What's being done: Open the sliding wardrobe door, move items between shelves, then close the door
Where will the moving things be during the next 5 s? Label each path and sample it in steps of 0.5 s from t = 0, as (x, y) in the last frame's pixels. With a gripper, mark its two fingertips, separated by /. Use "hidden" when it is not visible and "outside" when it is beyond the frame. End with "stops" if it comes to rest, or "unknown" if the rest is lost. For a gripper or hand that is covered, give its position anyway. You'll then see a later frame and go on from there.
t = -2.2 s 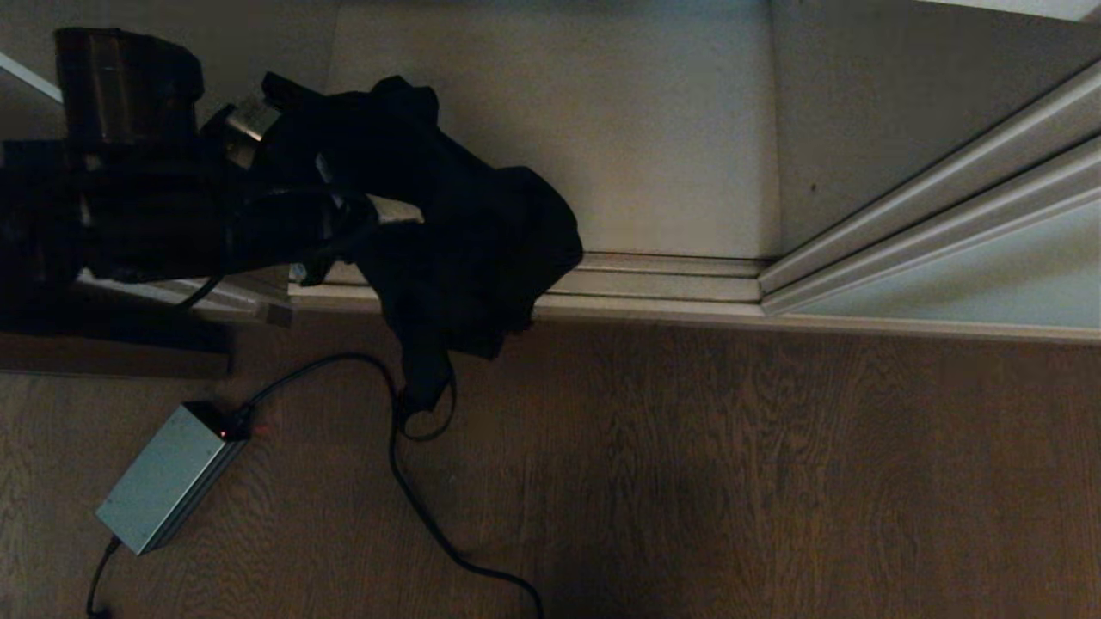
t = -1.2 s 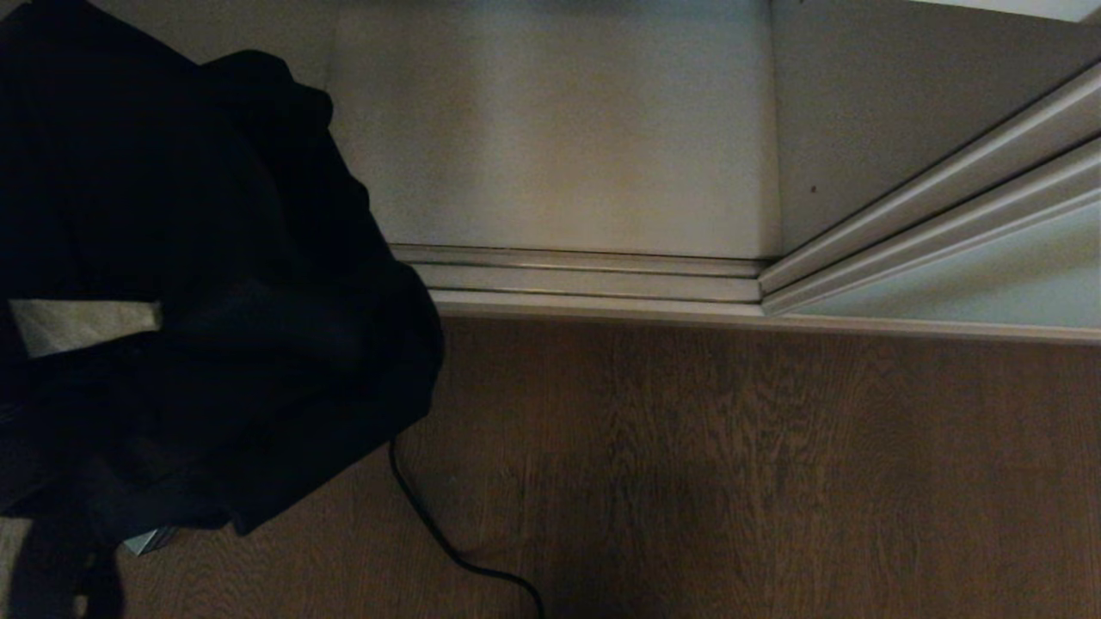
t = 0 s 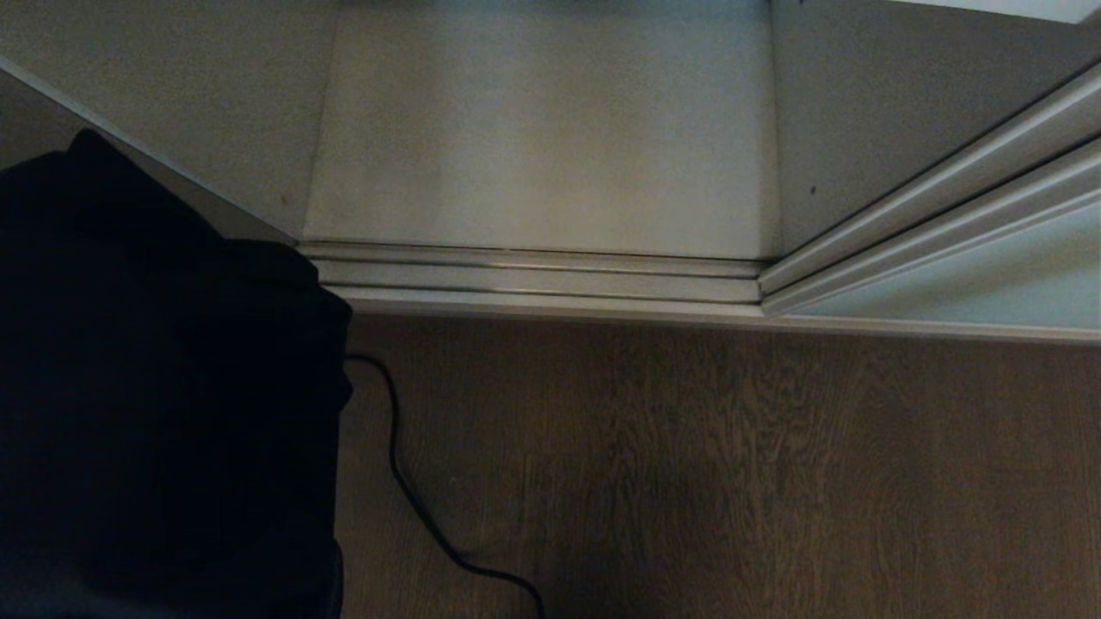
black fabric bag: (134, 413) (121, 387) (118, 380) (120, 381) (120, 382) (124, 395) (127, 405) (131, 403) (136, 400) (148, 374) (162, 341)
frosted glass sliding door: (994, 265) (990, 267) (985, 266) (980, 262) (973, 258) (966, 259) (962, 260) (967, 277) (974, 297) (978, 339) (982, 390)

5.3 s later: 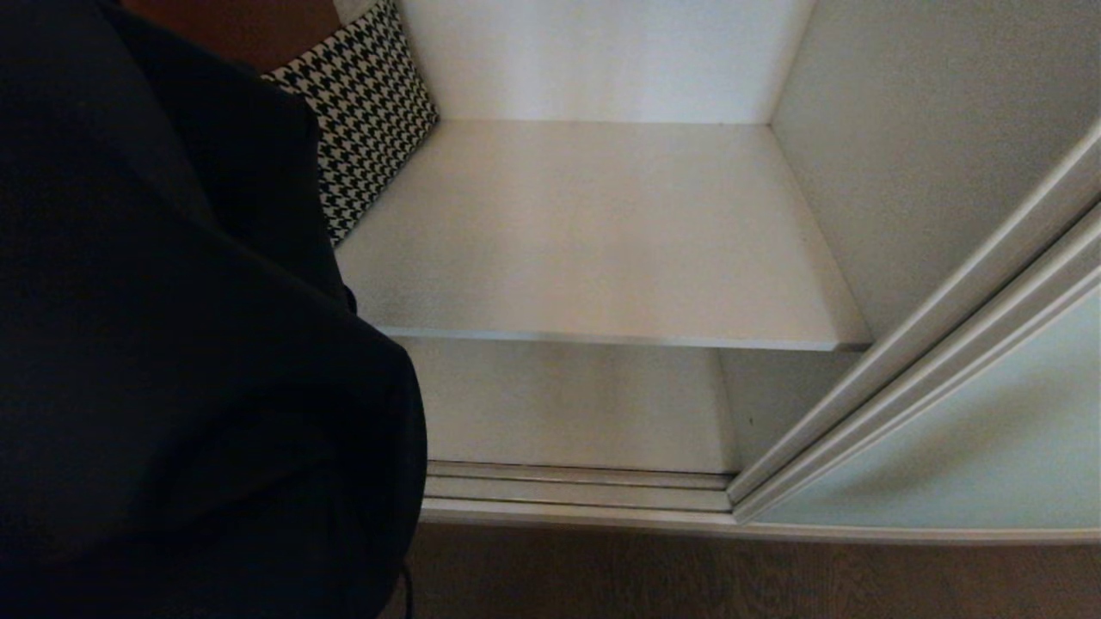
black fabric bag: (172, 318) (200, 238) (285, 174) (366, 126) (424, 103) (465, 113) (481, 128) (484, 145) (480, 164) (477, 180) (477, 182)
left gripper: outside outside outside outside outside outside (469, 36)/(465, 46) (482, 71)/(477, 81) (456, 91)/(453, 101) (420, 75)/(415, 85) (284, 91)/(279, 102)

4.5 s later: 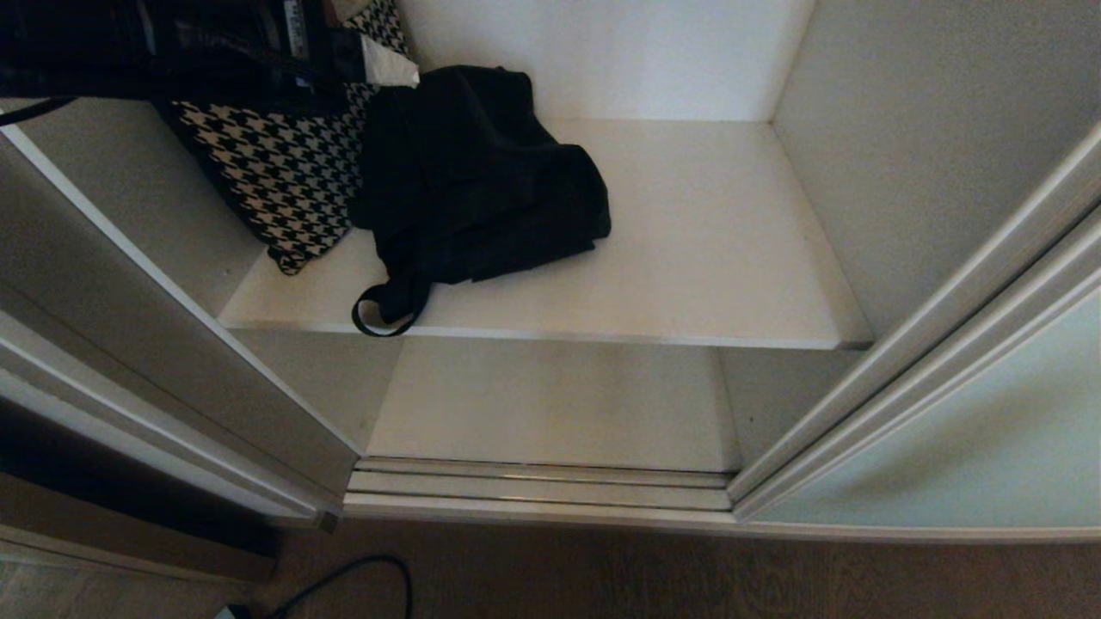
black fabric bag: (477, 181) (477, 182) (478, 184) (478, 185) (478, 186) (478, 187) (478, 187) (478, 187) (478, 187) (481, 165) (485, 136)
frosted glass sliding door: (984, 423) (984, 423) (984, 423) (984, 423) (984, 423) (984, 423) (984, 423) (984, 423) (984, 423) (980, 363) (971, 295)
left gripper: (418, 74)/(413, 84) (274, 93)/(269, 104) (122, 120)/(117, 132) outside outside outside outside outside outside outside outside

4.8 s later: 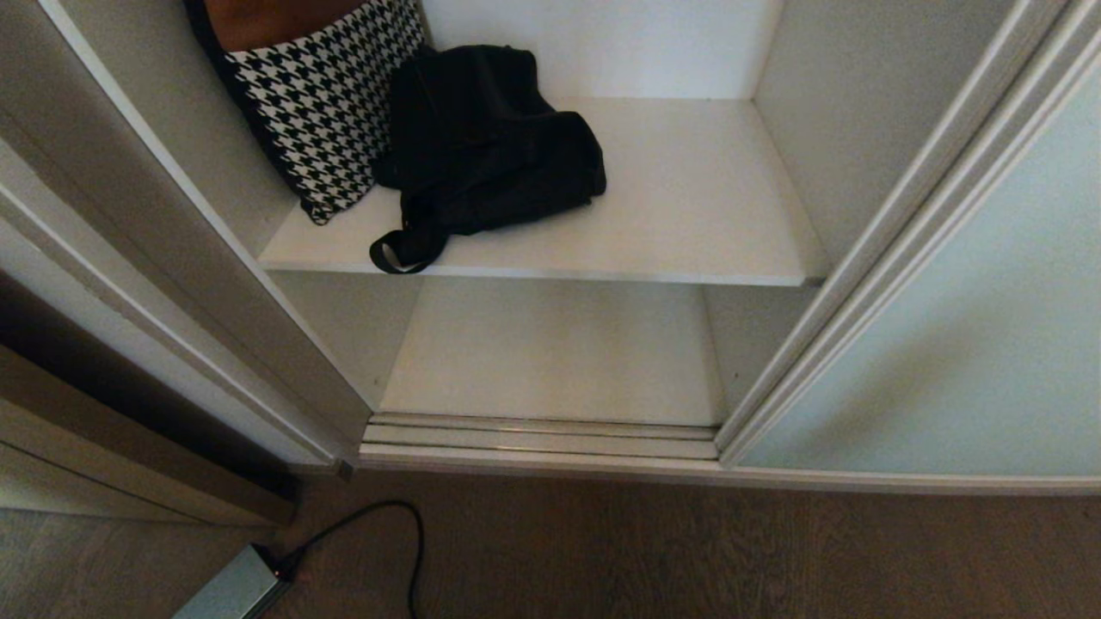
black fabric bag: (483, 146) (486, 120) stops
frosted glass sliding door: (977, 313) (961, 267) stops
right gripper: outside outside outside outside outside outside outside outside outside (1075, 136)/(1068, 148) (977, 151)/(972, 163)

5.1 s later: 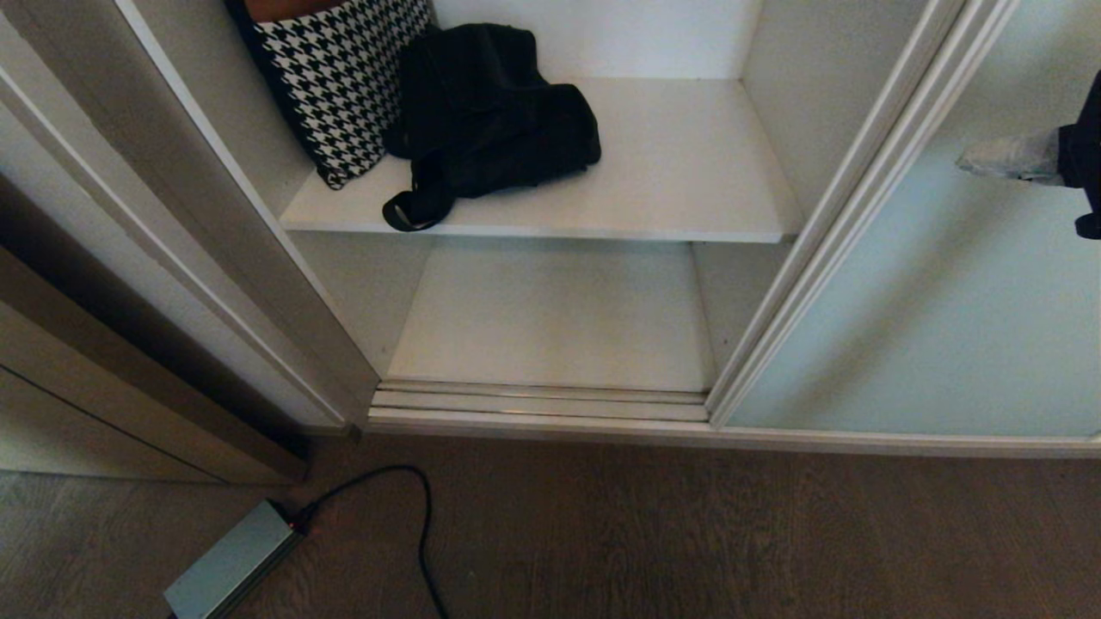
frosted glass sliding door: (960, 260) (960, 260) (957, 258) (950, 255) (920, 238) (879, 224) (841, 215) (816, 211) (806, 209) stops
right gripper: (963, 153)/(958, 165) (923, 169)/(919, 180) (899, 176)/(896, 187) (882, 179)/(878, 189) (795, 182)/(792, 192) (714, 193)/(711, 204) (900, 138)/(893, 151) outside outside outside outside

